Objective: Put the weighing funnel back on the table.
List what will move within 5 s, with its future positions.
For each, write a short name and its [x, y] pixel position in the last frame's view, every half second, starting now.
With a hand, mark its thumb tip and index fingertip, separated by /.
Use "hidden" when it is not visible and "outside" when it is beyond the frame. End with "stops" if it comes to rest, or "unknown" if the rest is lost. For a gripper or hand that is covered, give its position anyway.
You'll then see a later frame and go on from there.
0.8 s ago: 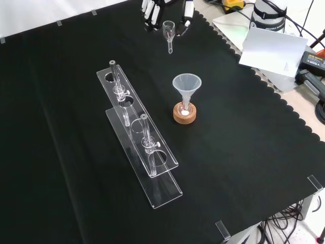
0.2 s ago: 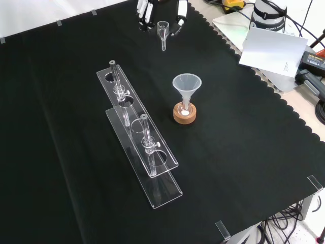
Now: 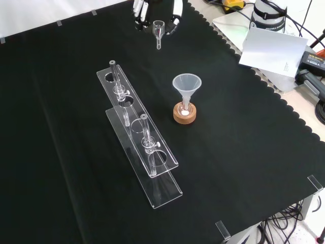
clear glass weighing funnel: [158, 32] [142, 29] [130, 35] [118, 40] [110, 46] [110, 58] [110, 67] [110, 75] [110, 78] [110, 80] [109, 82]
white and black robot hand: [167, 34]/[148, 30] [150, 32]/[132, 28] [138, 37]/[120, 34] [126, 42]/[108, 39] [118, 48]/[102, 45] [118, 59]/[102, 56] [118, 68]/[102, 66] [119, 75]/[103, 73] [118, 78]/[102, 76] [118, 80]/[101, 78] [118, 79]/[99, 80]

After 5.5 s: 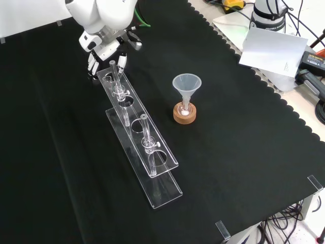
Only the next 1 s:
white and black robot hand: [117, 79]/[96, 82] [124, 73]/[94, 75] [127, 63]/[97, 63]

